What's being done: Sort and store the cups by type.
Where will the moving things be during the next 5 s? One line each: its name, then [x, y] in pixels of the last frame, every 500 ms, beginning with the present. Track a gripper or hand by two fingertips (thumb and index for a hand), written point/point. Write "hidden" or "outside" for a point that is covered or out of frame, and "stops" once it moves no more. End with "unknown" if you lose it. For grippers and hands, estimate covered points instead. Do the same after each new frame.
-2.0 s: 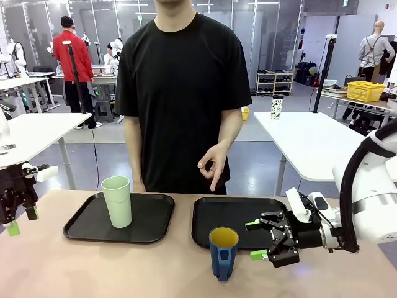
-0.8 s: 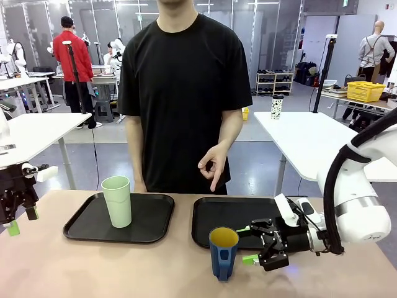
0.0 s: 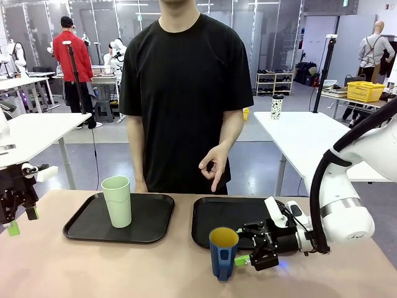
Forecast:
blue mug with yellow interior: [223, 252] [220, 251] [219, 251] [219, 251] [219, 251] [219, 251] [220, 247] [226, 235] [235, 220] [239, 216] [245, 208]
hand on the right: [200, 167]/[213, 191] [200, 168]/[213, 192] [199, 168]/[212, 192] [199, 168]/[212, 192] [199, 168]/[212, 192] [200, 168]/[213, 192] [203, 169]/[211, 182] [213, 177]/[216, 184] [225, 190]/[228, 199] [227, 193]/[230, 202] [227, 193]/[231, 202]
robot's right gripper: [230, 238]/[234, 260] [224, 236]/[229, 258] [218, 237]/[224, 259] [212, 239]/[219, 262] [208, 242]/[216, 265] [207, 244]/[213, 263] [207, 244]/[211, 262] [218, 222]/[222, 238] [224, 212]/[228, 228] [225, 212]/[229, 228] [233, 204]/[236, 218]

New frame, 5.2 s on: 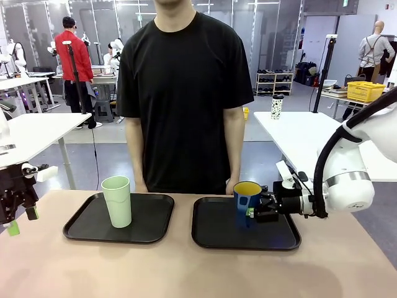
robot's right gripper: [235, 199]/[238, 212] [235, 194]/[236, 206] [235, 197]/[237, 208] [235, 200]/[236, 211] [236, 203]/[236, 215] [237, 203]/[237, 217] [241, 205]/[241, 219] [251, 207]/[251, 220] [271, 206]/[269, 220] [283, 205]/[280, 218] [282, 206]/[279, 219]

